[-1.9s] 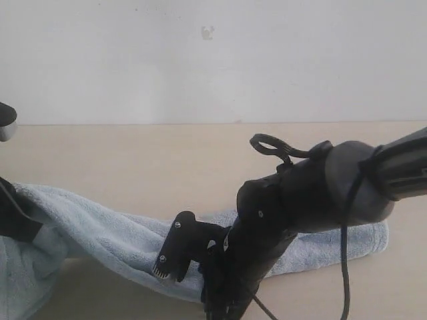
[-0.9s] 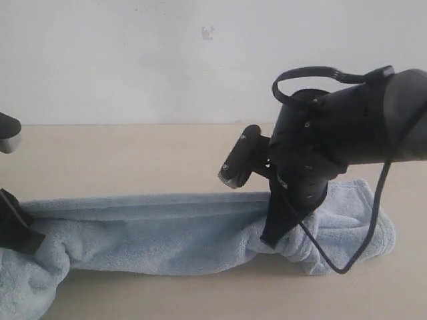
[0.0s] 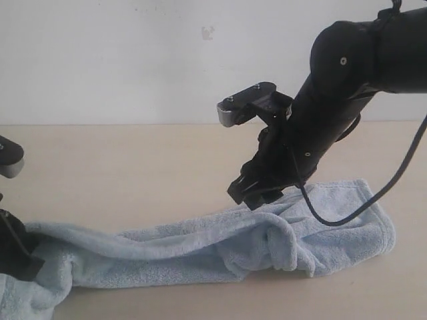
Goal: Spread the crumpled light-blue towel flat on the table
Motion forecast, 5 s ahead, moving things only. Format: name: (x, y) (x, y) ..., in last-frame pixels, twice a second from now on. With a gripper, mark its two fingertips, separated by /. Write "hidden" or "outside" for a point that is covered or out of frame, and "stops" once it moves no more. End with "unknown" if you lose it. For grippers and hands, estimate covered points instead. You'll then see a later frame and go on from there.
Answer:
light-blue towel: (185, 254) (183, 260) (187, 259) (191, 257) (196, 256) (204, 257) (203, 257) (203, 257) (202, 258) (202, 258) (206, 258)
robot's left gripper: (17, 239)/(31, 248) (16, 208)/(50, 222) (25, 224)/(28, 226) outside (37, 259)/(39, 261) (123, 301)/(126, 304) (125, 259)/(149, 287) outside/(5, 305) outside (25, 292)/(27, 293) (113, 316)/outside
robot's right gripper: (249, 204)/(273, 187) (247, 207)/(270, 190) (251, 216)/(275, 199) (252, 254)/(277, 238) (322, 204)/(350, 191) (344, 202)/(373, 206) (337, 193)/(365, 199) (335, 192)/(363, 199) stops

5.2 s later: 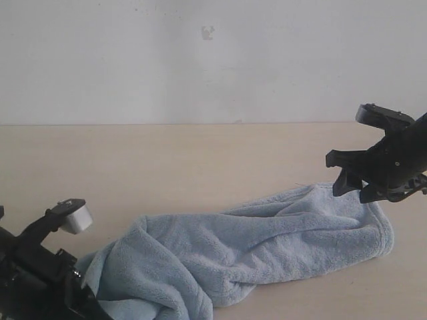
light-blue towel: (208, 258) (208, 258) (208, 258) (208, 258) (208, 258) (199, 258) (201, 257) (202, 257) (212, 239) (242, 237) (246, 222)
robot's left gripper: outside (63, 284)/(90, 295) outside outside outside (23, 281)/(26, 282) (41, 266)/(44, 267) (52, 265)/(55, 266) (16, 123)/(19, 124) (8, 94)/(12, 95) (49, 113)/(52, 114)
robot's right gripper: (333, 190)/(361, 198) (333, 191)/(361, 199) (333, 190)/(361, 198) (333, 191)/(360, 199) (333, 191)/(360, 199) (335, 189)/(362, 195) (351, 186)/(377, 190) (360, 192)/(362, 192) (412, 81)/(412, 81) outside outside

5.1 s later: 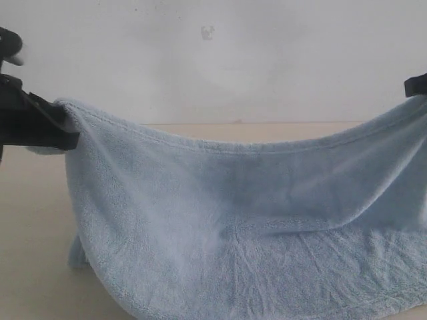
light-blue towel: (246, 218) (250, 216) (255, 214) (259, 212) (259, 212) (259, 212) (257, 213) (248, 217) (243, 219) stops
robot's left gripper: (59, 114)/(62, 115) (88, 122)/(90, 123) (86, 118)/(112, 135) (71, 138)/(81, 139) (65, 244)/(67, 245) (59, 226)/(75, 231) (70, 232)/(74, 233) (40, 233)/(43, 234) (36, 234)/(63, 242) (81, 168)/(86, 169) (95, 192)/(97, 192)
robot's right gripper: outside outside outside outside (367, 211)/(368, 211) (367, 204)/(368, 204) (367, 205)/(368, 205) (365, 207)/(366, 207) (365, 198)/(366, 198) (364, 188)/(364, 188) (381, 157)/(381, 157)

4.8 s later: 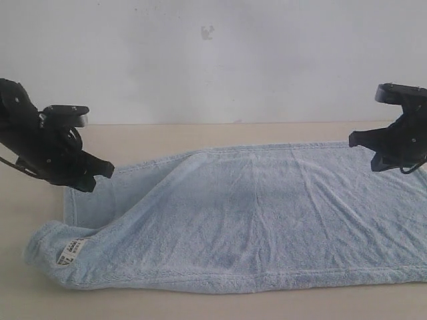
light-blue towel: (242, 219) (242, 219) (232, 218) (233, 215) (234, 212) (236, 207) (239, 204) stops
robot's left gripper: (91, 186)/(93, 187) (98, 193)/(100, 193) (80, 168)/(82, 168) (91, 172)/(93, 172) (93, 181)/(95, 181) (100, 166)/(102, 166) (99, 128)/(101, 128) (24, 85)/(26, 85) outside stops
robot's right gripper: (374, 167)/(374, 167) (382, 156)/(382, 156) (381, 159)/(381, 159) (384, 166)/(384, 166) (388, 167)/(388, 167) (404, 164)/(404, 164) (412, 154)/(412, 154) outside outside outside outside

